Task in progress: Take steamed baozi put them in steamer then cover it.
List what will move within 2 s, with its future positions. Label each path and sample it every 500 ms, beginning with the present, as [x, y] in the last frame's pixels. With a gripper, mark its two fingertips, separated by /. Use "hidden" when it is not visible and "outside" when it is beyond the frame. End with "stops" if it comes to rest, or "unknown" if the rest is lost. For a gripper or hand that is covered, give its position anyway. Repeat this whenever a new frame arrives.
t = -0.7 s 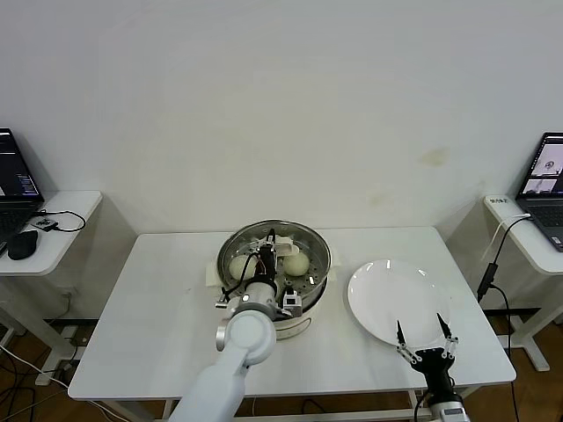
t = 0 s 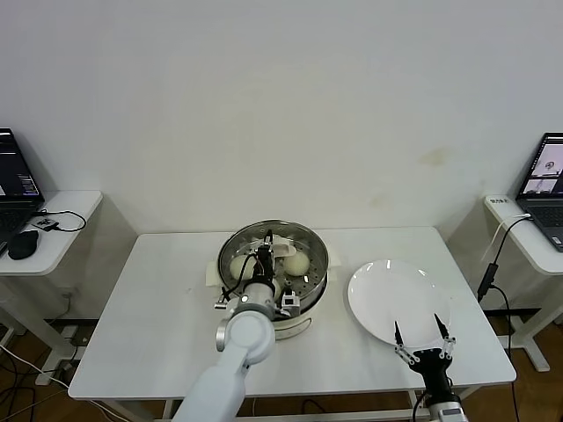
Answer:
robot's left gripper: [270, 230]/[271, 232] [266, 224]/[269, 240] [243, 241]/[258, 267] [182, 287]/[222, 303] [144, 326]/[185, 326]
robot's right gripper: [434, 315]/[397, 321] [433, 316]/[395, 323] [430, 319]/[393, 325] [425, 321]/[388, 330] [413, 337]/[378, 348]

